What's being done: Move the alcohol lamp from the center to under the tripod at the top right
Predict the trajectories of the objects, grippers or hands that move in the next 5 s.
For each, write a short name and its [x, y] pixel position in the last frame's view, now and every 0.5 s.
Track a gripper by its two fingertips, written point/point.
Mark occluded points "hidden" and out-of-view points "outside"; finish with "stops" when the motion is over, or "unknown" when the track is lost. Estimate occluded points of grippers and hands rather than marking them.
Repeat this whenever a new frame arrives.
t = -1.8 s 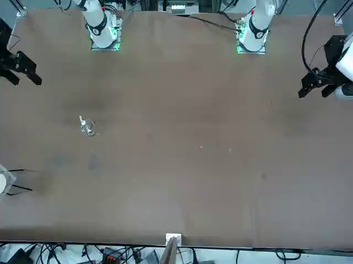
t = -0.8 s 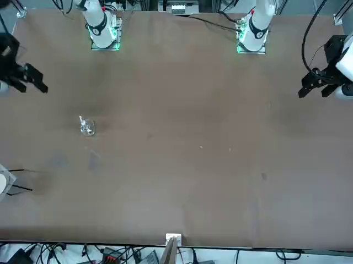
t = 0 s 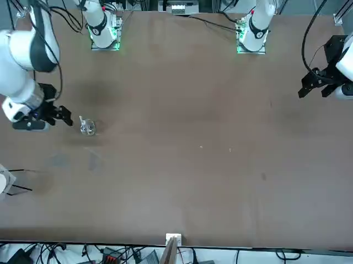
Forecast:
clear glass alcohol lamp: [88, 127] [88, 127] [88, 127] [88, 127] [88, 127] [88, 127] [87, 128] [81, 130] [64, 137] [45, 149] [35, 159]
left gripper: [72, 124]/[54, 124] [83, 128]/[67, 128] [90, 129]/[76, 129] [91, 128]/[77, 129] [91, 127]/[79, 128] [90, 127]/[80, 127] [89, 127]/[81, 127] [83, 128]/[75, 128] [66, 136]/[58, 135] [46, 148]/[39, 147] [35, 160]/[30, 159]

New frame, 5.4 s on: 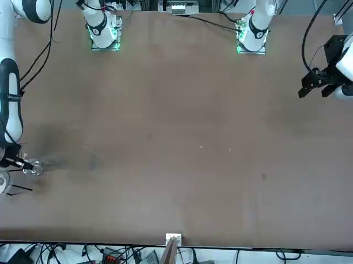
clear glass alcohol lamp: [33, 166] [31, 167] [31, 167] [31, 169] [31, 168] [31, 168] [31, 169] [30, 169] [25, 176] [23, 180] [20, 183]
left gripper: [33, 168]/[28, 166] [32, 168]/[27, 167] [33, 169]/[29, 167] [37, 168]/[33, 166] [49, 158]/[44, 160] [47, 156]/[42, 158] [44, 158]/[37, 161] [42, 161]/[36, 163] [37, 168]/[31, 169] [36, 173]/[29, 174] [34, 178]/[28, 180]

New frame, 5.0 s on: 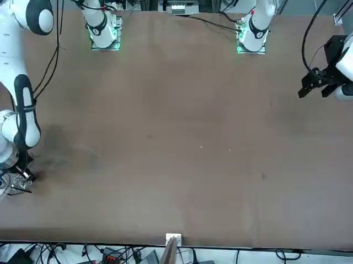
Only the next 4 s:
clear glass alcohol lamp: [20, 183] [18, 186] [15, 189] stops
left gripper: [34, 178]/[28, 180] [31, 181]/[24, 182] [28, 184]/[21, 185] [31, 185]/[23, 187] [36, 177]/[25, 180] [35, 157]/[28, 160] [34, 135]/[27, 136] [34, 113]/[10, 112] [39, 91]/[15, 91]

